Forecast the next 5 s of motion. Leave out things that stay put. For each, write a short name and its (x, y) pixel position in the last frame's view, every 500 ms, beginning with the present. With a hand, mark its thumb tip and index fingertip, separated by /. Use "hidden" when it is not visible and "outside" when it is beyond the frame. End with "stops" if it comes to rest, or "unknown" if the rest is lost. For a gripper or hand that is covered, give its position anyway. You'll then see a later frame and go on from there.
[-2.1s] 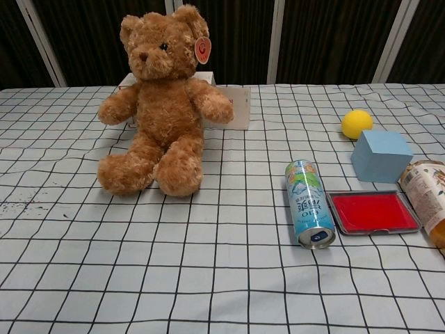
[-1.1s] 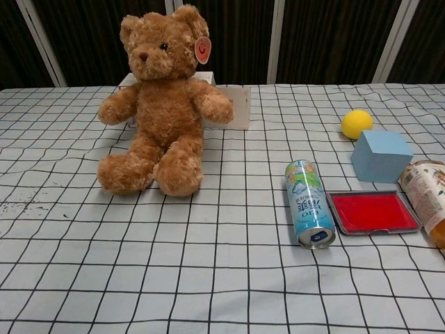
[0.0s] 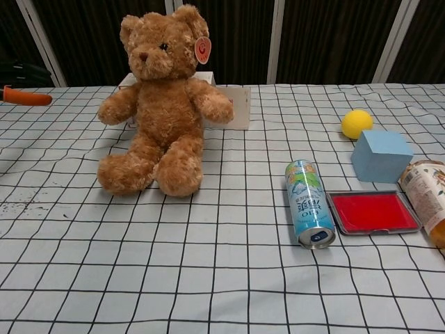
robot hand with orange thumb: (51, 99)/(51, 74) (86, 118)/(84, 96) (106, 130)/(101, 106) (121, 134)/(114, 108) (121, 123)/(112, 96) (121, 126)/(111, 101) (114, 117)/(108, 99) (110, 110)/(107, 95) (112, 114)/(109, 95) (114, 125)/(106, 99) (117, 129)/(107, 102)

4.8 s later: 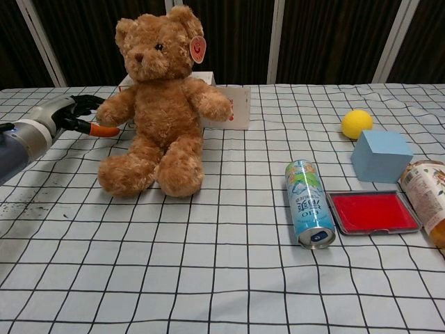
robot hand with orange thumb: (119, 131)/(108, 102) (113, 126)/(106, 104) (109, 121)/(103, 102) (111, 113)/(104, 95) (112, 114)/(104, 95) (108, 112)/(101, 94) (106, 99)/(99, 79) (103, 116)/(95, 97) (111, 103)/(103, 84) (109, 109)/(99, 88) (119, 121)/(99, 83)

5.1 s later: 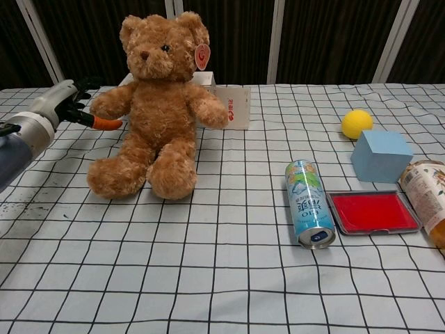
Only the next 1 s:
robot hand with orange thumb: (122, 123)/(99, 82) (25, 96)/(17, 53) outside

